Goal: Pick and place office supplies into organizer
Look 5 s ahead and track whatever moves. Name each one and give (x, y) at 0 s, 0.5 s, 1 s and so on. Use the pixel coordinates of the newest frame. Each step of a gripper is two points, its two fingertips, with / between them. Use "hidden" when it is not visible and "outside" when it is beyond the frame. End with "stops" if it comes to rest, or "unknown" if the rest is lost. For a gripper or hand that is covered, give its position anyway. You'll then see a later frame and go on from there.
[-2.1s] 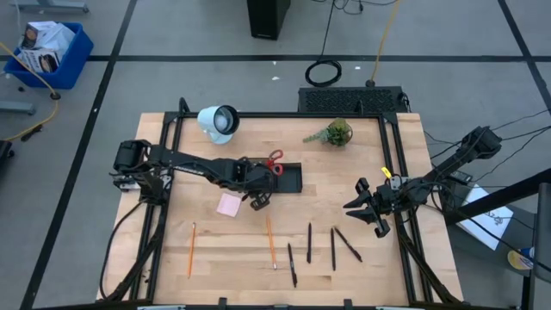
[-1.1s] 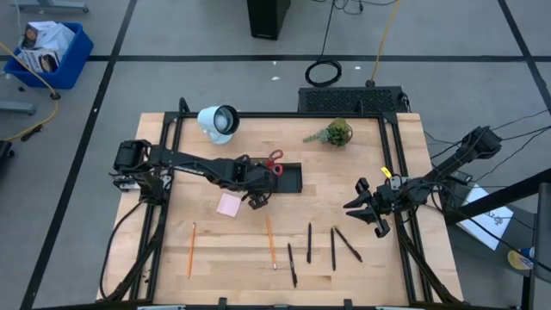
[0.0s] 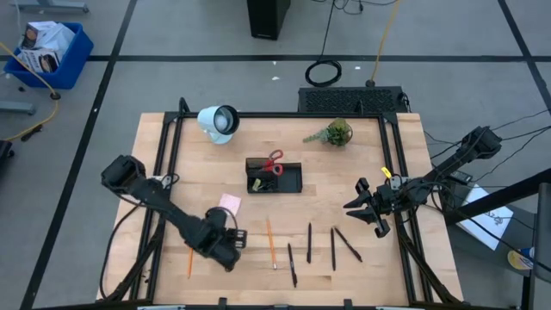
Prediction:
orange pencil: (191, 250) (191, 250) (191, 250) (191, 250) (191, 250) (191, 250) (191, 250) (191, 250) (193, 247) (196, 242) (197, 239)
robot's left gripper: (222, 234)/(232, 236) (194, 256)/(204, 255) (188, 235)/(198, 234) (184, 228)/(194, 228) (187, 226)/(197, 226) (188, 225)/(198, 225) (188, 224)/(197, 224) (190, 223)/(195, 223) (193, 223)/(194, 223) (199, 216)/(199, 216) (201, 214)/(202, 214)

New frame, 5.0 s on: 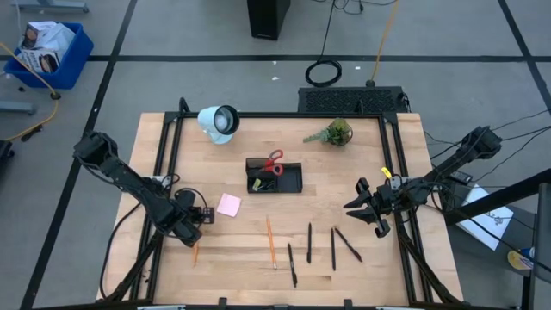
orange pencil: (197, 239) (202, 224) (210, 197) hidden hidden (257, 155) (262, 158) stops
robot's left gripper: (201, 214)/(202, 214) (203, 207)/(203, 207) (213, 180)/(214, 181) (222, 155)/(223, 156) (237, 135)/(238, 136) (254, 124)/(256, 125) (258, 126)/(260, 127) (256, 135)/(257, 135) (256, 138)/(261, 141) (257, 155)/(265, 165) (231, 182)/(234, 204)

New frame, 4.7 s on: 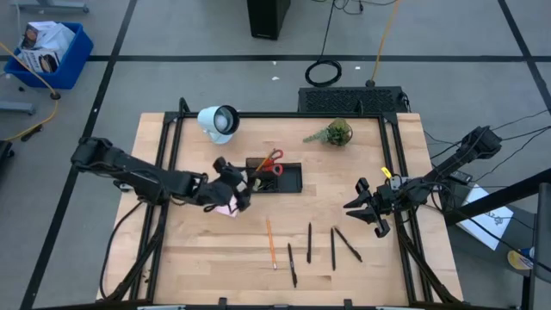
robot's left gripper: (248, 167)/(257, 182) (229, 190)/(229, 212) (233, 196)/(229, 218) (230, 193)/(228, 214) (230, 194)/(227, 215) (231, 195)/(228, 215) (232, 198)/(230, 214) (234, 201)/(233, 213) (239, 206)/(239, 210) (240, 211)/(240, 211) (246, 212)/(246, 212)

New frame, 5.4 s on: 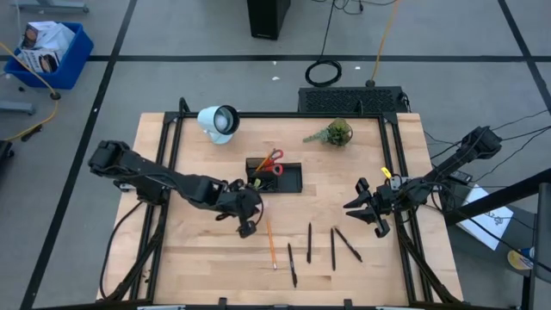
robot's left gripper: (259, 210)/(259, 210) (287, 198)/(287, 198) (290, 183)/(290, 183) (290, 175)/(290, 175) (289, 177)/(290, 181) (291, 191)/(293, 200) (283, 216)/(286, 225) (266, 239)/(274, 241) (271, 251)/(279, 247) (261, 268)/(269, 262) (272, 266)/(279, 262)

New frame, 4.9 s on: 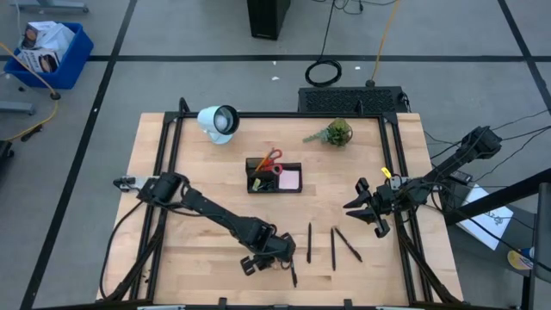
orange pencil: (271, 243) (271, 243) (271, 243) (271, 243) (270, 239) (274, 228) (288, 213) (296, 212) (291, 216) (272, 206) (247, 186)
robot's left gripper: (270, 265)/(278, 261) (272, 267)/(280, 263) (271, 266)/(278, 263) (274, 263)/(276, 262) (276, 258)/(277, 258) (282, 245)/(283, 245) (289, 226)/(290, 227) (294, 218)/(295, 219) (290, 215)/(291, 216) (272, 214)/(272, 215) (247, 202)/(248, 203)

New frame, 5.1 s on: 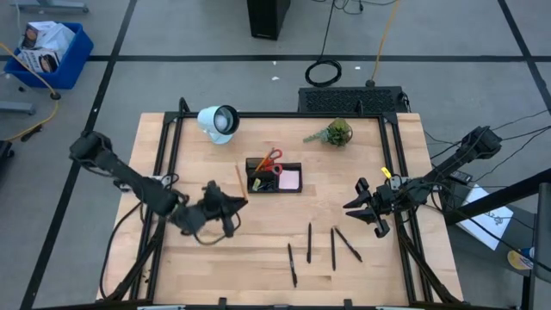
orange pencil: (242, 183) (244, 166) (249, 163) (248, 161) (247, 158) (250, 159) (255, 161) (261, 163) stops
robot's left gripper: (248, 200)/(248, 201) (255, 189)/(256, 189) (261, 191)/(261, 190) (262, 184)/(262, 184) (261, 181)/(261, 180) (262, 181)/(262, 180) (264, 180)/(264, 179) (265, 179)/(266, 177) (264, 172)/(265, 171) (263, 168)/(263, 166) (258, 170)/(258, 168)

